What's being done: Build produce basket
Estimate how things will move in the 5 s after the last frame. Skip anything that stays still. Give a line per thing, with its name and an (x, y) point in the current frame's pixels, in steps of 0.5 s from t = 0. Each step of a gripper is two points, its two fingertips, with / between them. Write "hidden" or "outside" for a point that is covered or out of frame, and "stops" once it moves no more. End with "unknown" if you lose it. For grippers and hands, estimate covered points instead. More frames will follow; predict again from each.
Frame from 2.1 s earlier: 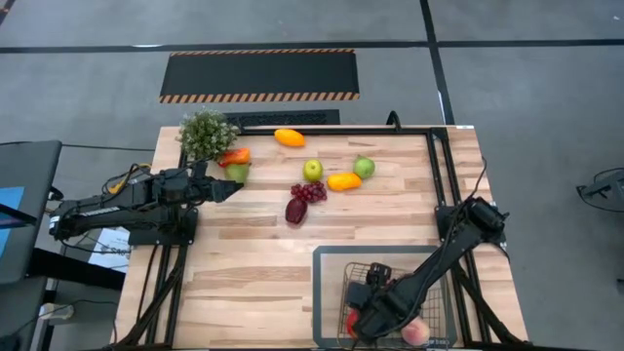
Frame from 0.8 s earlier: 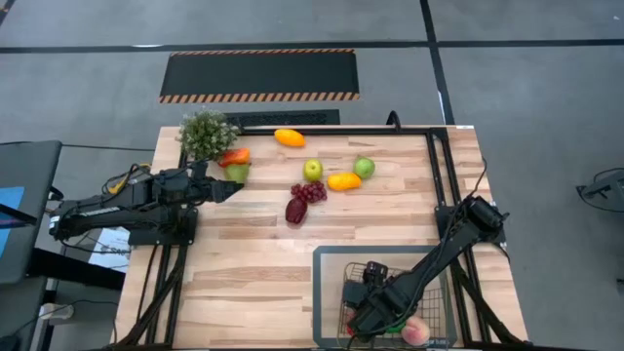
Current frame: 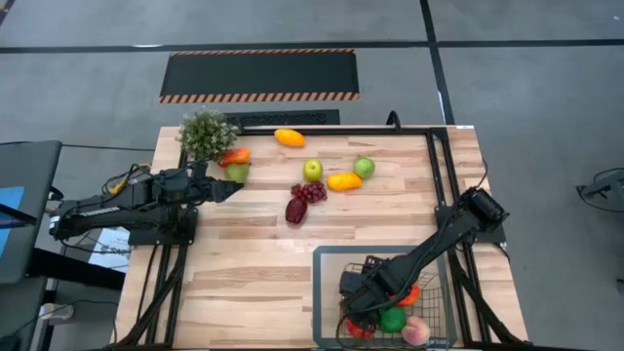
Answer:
dark red oblong fruit: (296, 211) (296, 211) (296, 211) (296, 211) (296, 211) (298, 213) (316, 227) (346, 249) (375, 270) (390, 283) (405, 297)
robot's right gripper: (359, 312)/(365, 283) (359, 311)/(365, 282) (363, 308)/(370, 279) (354, 283)/(361, 254) (298, 214)/(316, 200) (287, 205)/(308, 199) (288, 223)/(306, 216) (294, 225)/(308, 214) (362, 278)/(373, 259) (407, 309)/(413, 286) (413, 309)/(420, 282)

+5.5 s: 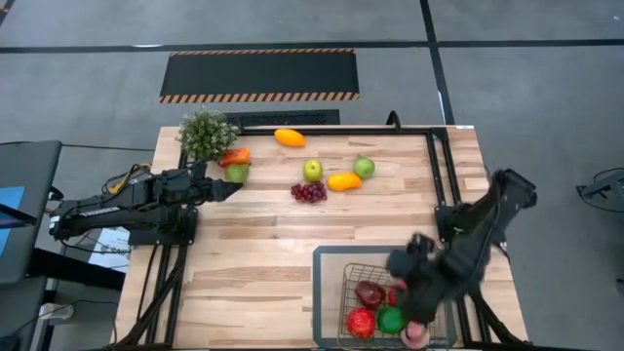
green pear: (237, 173) (237, 174) (237, 175) (245, 176) (259, 176) (271, 177) (273, 181) (272, 182) (272, 183) (274, 182) (278, 187)
red-orange mango: (234, 157) (234, 157) (234, 157) (234, 157) (235, 158) (235, 159) hidden (234, 161) (234, 161) (234, 168) (234, 177)
robot's left gripper: (236, 184)/(244, 185) (241, 197)/(249, 203) (215, 184)/(231, 185) (216, 172)/(233, 172) (228, 171)/(245, 172) (287, 191)/(295, 197) (266, 161)/(277, 174) (259, 138)/(264, 150) (243, 134)/(243, 134) (235, 153)/(235, 153) (264, 194)/(264, 194)
robot's right gripper: (391, 283)/(400, 256) (324, 218)/(331, 193) (279, 184)/(287, 165) (286, 168)/(292, 150) (288, 173)/(294, 155) (290, 182)/(294, 163) (299, 182)/(302, 163) (299, 193)/(301, 172) (299, 192)/(301, 172) (299, 196)/(300, 176) (299, 199)/(300, 179)

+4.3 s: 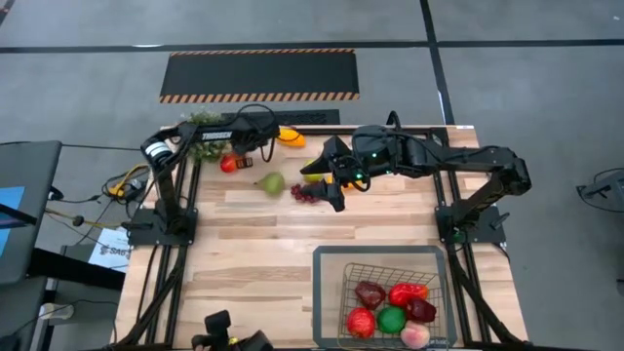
green pear: (272, 183) (276, 180) (280, 193) (277, 192) (283, 198) (317, 221) (328, 227) stops
red-orange mango: (234, 162) (234, 178) (235, 177) (237, 185) (252, 206) (282, 232) (290, 238) stops
yellow mango: (290, 137) (290, 137) (290, 137) (290, 137) (290, 137) (290, 137) (290, 137) (290, 137) (290, 144) (294, 159) (301, 176)
red grape bunch: (309, 192) (309, 192) (312, 193) (311, 194) (311, 194) (311, 194) (311, 194) (311, 194) (311, 194) (313, 197) (315, 203)
robot's left gripper: (236, 142)/(236, 142) (255, 184)/(255, 184) (252, 167)/(252, 167) (224, 164)/(224, 164) (243, 196)/(243, 196) (302, 201)/(302, 201) (285, 127)/(287, 130) (291, 133)/(291, 135) (296, 159)/(296, 159) (296, 150)/(296, 150) (286, 143)/(286, 143)
robot's right gripper: (299, 193)/(300, 173) (299, 196)/(300, 177) (300, 205)/(301, 185) (304, 218)/(304, 197) (305, 221)/(304, 199) (305, 221)/(304, 199) (307, 224)/(307, 203) (306, 215)/(307, 195) (305, 213)/(307, 193) (305, 214)/(307, 194) (307, 221)/(308, 200)

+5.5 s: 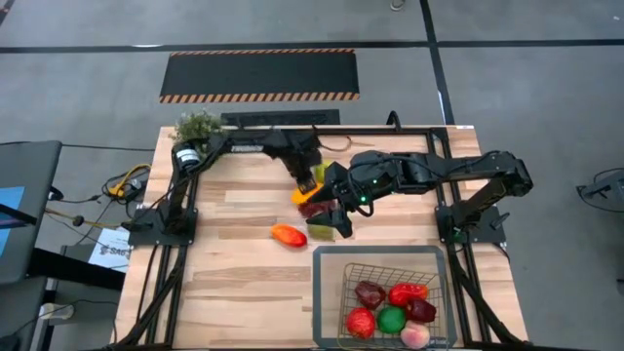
green pear: (321, 229) (322, 270) (329, 285) (325, 283) (329, 286) stops
red-orange mango: (289, 235) (289, 235) (289, 235) (289, 235) (289, 235) (287, 234) (285, 233) (297, 230) (353, 263) (383, 317) (388, 330)
yellow mango: (307, 193) (315, 211) (314, 206) hidden (315, 209) stops
red grape bunch: (318, 209) (327, 231) stops
robot's left gripper: (312, 185)/(312, 185) (313, 189)/(313, 189) (253, 163)/(259, 173) (235, 167)/(245, 180) (224, 182)/(235, 195) (223, 190)/(234, 202) (223, 190)/(234, 203) (223, 190)/(234, 202) (224, 188)/(235, 201) stops
robot's right gripper: (307, 223)/(308, 203) (317, 227)/(319, 207) (327, 234)/(334, 212) (331, 243)/(334, 220) (296, 248)/(303, 224) (285, 243)/(293, 221) (286, 242)/(292, 226) (293, 234)/(299, 218) (367, 282)/(373, 263) (388, 332)/(394, 311) (392, 346)/(399, 322)

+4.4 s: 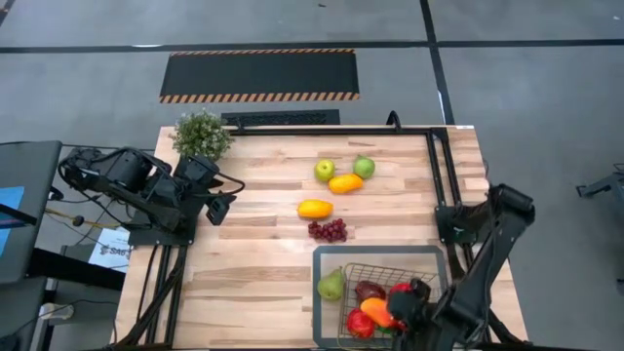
red-orange mango: (382, 314) (388, 329) (390, 335) stops
yellow-green apple: (325, 171) (325, 171) (325, 171) (325, 171) (325, 171) hidden (324, 172) (323, 176) (323, 180) (324, 183) (325, 186)
robot's right gripper: (386, 328)/(393, 308) (392, 345)/(399, 322) (392, 349)/(400, 323) (366, 316)/(373, 287) (349, 222)/(357, 197) (326, 197)/(331, 174) (307, 169)/(326, 159) (309, 170)/(330, 163) (312, 174)/(333, 165) (311, 185)/(331, 174) (313, 189)/(331, 179)

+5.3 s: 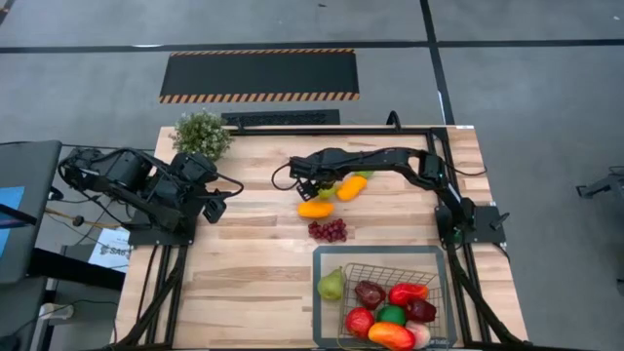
yellow-green apple: (327, 188) hidden hidden hidden hidden hidden (384, 292) stops
robot's right gripper: (315, 189)/(331, 179) (318, 200)/(332, 185) (372, 286)/(386, 264) (383, 307)/(397, 284) (384, 305)/(398, 281) (382, 299)/(396, 271) (364, 201)/(380, 176) (365, 162)/(372, 137) (367, 166)/(366, 143) (362, 170)/(360, 149) (368, 167)/(367, 145)

